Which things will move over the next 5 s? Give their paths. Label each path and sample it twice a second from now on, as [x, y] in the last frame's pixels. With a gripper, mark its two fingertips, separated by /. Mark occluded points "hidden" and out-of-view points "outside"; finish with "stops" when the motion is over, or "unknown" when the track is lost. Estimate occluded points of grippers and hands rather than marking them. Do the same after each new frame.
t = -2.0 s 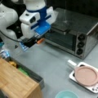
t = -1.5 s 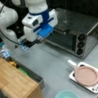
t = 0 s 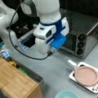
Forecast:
gripper: [51, 54]/[61, 45] [53, 67]/[63, 57] [57, 73]/[67, 62] [60, 84]/[70, 72] [63, 89]/[72, 77] [62, 90]/[72, 78] [64, 96]/[72, 83] outside/[74, 88] outside/[76, 94] outside/[75, 95] outside/[75, 96]

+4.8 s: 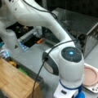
gripper: outside/[75, 96] outside/[74, 95] outside/[72, 95] outside/[70, 96] outside/[71, 96] outside outside outside outside outside outside

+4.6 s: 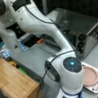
gripper: outside outside outside outside/[70, 94] [70, 91]/[74, 86] [73, 87]/[77, 82] [76, 83]/[80, 79] [80, 78]/[84, 73] [83, 72]/[87, 68] [84, 70]/[88, 67] [84, 74]/[87, 71]

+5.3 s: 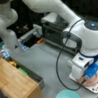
gripper: [84, 75]/[88, 72] [85, 77]/[89, 73] [85, 76]/[89, 73] [83, 79]/[92, 71] [83, 78]/[92, 70] [84, 77]/[93, 69] [83, 74]/[92, 66] [80, 71]/[90, 63] [74, 64]/[84, 57] [64, 61]/[74, 54] [61, 60]/[69, 52]

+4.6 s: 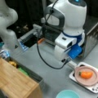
gripper: [64, 61]/[73, 53] [59, 59]/[67, 51] [46, 57]/[54, 49] [37, 58]/[44, 48] [26, 60]/[34, 50] [26, 60]/[35, 50] [25, 63]/[34, 53] [25, 66]/[35, 56] [25, 67]/[35, 57] [23, 68]/[34, 58] [23, 70]/[34, 60]

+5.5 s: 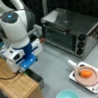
grey drawer: [19, 79] [20, 78] [23, 75] [26, 72] [28, 70] [30, 70] stops
yellow toy bell pepper: hidden hidden [14, 63] [17, 61] [21, 60] [23, 59] stops
green toy cucumber: [23, 72] [24, 72] [26, 70] [29, 68] [32, 66] [33, 66] stops
gripper: [25, 70]/[35, 61] [27, 68]/[38, 60] [30, 65]/[40, 57] [32, 62]/[43, 55] [37, 60]/[47, 53] [39, 60]/[49, 53] [38, 60]/[48, 53] [36, 57]/[47, 50] [36, 54]/[47, 47] [41, 51]/[49, 43] [47, 53]/[55, 45]

